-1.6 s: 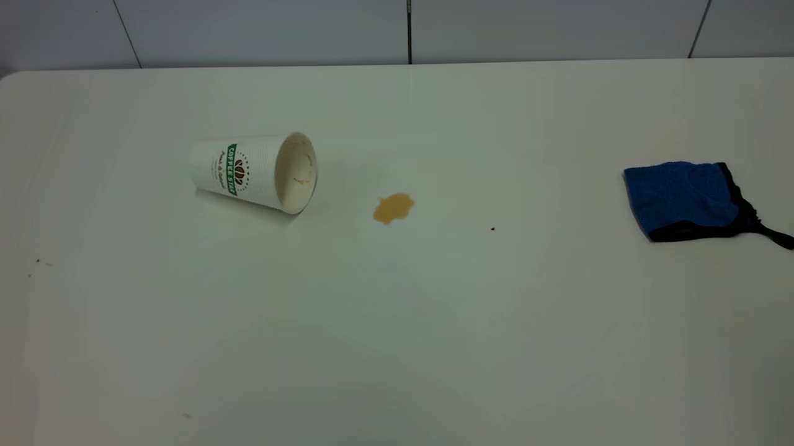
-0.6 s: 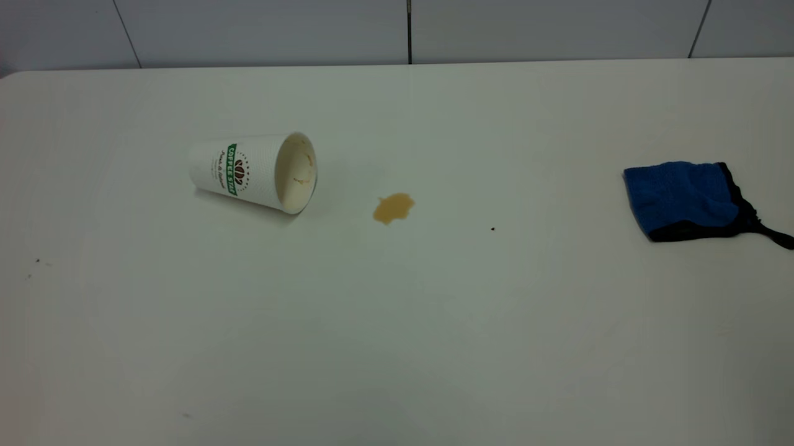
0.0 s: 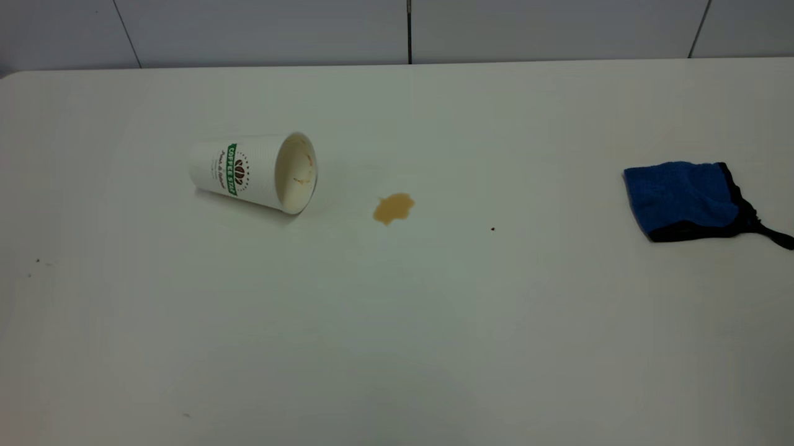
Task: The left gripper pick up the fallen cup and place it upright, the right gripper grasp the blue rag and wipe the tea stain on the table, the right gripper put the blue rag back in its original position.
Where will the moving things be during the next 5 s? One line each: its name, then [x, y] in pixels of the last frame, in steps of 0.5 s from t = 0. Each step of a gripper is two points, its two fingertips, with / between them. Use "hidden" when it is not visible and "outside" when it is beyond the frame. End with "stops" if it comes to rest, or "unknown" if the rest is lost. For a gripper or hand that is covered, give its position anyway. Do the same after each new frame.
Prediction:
white paper cup: [254, 172] [254, 172] [254, 172] [254, 172] [254, 172] [254, 172] [239, 170] [250, 129] [287, 64] [291, 98] [295, 131]
robot's left gripper: outside outside outside [243, 58]/[279, 92] [275, 99]/[311, 137] [264, 111]/[299, 148] [239, 122]/[266, 148] [232, 115]/[234, 117] [264, 19]/[265, 19] [258, 49]/[260, 49] [257, 95]/[258, 95]

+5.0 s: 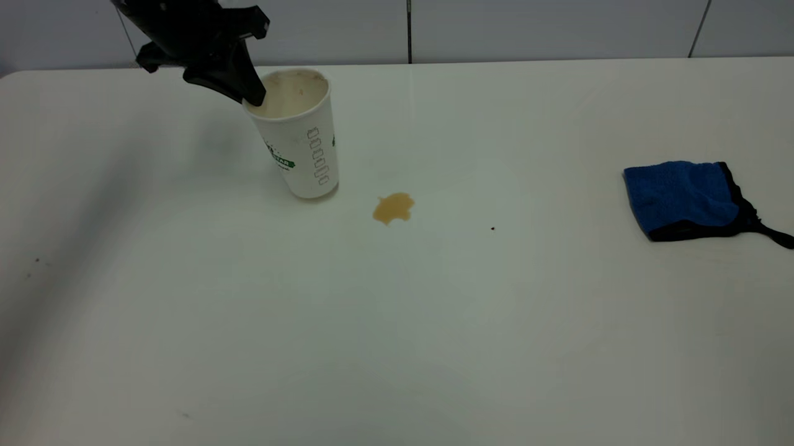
robot's left gripper: [257, 95]/[258, 95] [257, 104]/[261, 103] [237, 71]/[271, 63] outside outside outside outside outside outside stops

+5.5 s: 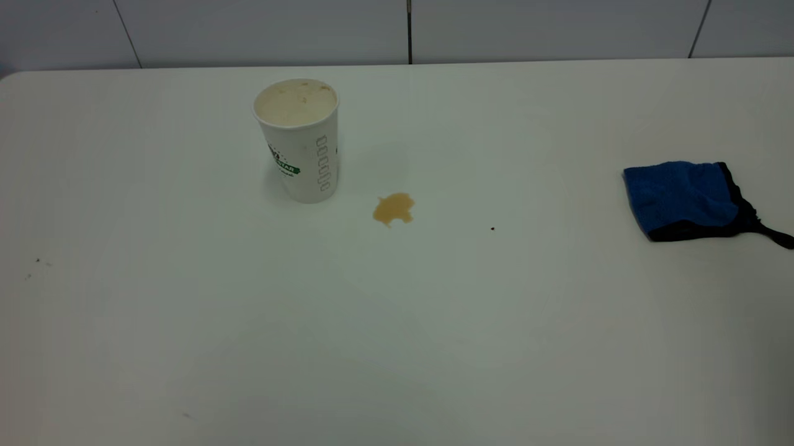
blue rag with black trim: [691, 202] [691, 202] [691, 202] [691, 202] [691, 203] [645, 206] [569, 210] [493, 215] [414, 219] [404, 205] [450, 192]
robot's right gripper: outside outside [729, 109]/outside [655, 144]/[713, 138] [664, 186]/[720, 182] [671, 205]/[710, 202] [650, 203]/[655, 202] [499, 204]/[504, 203] [403, 220]/[408, 218] [398, 198]/[403, 195] [454, 179]/[460, 177]

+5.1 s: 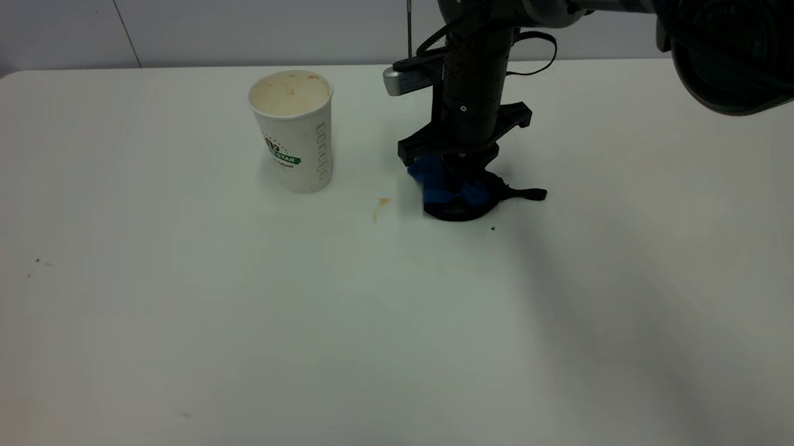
blue rag with black trim: [462, 188] [410, 205] [396, 192] [453, 167] [538, 169] [623, 171] [633, 171] stops
robot's right gripper: [454, 185]/[461, 183] [392, 211]/[413, 210] [363, 187]/[385, 191] [469, 164]/[491, 168] [607, 173]/[631, 173] [605, 153]/[655, 153] outside outside outside outside outside

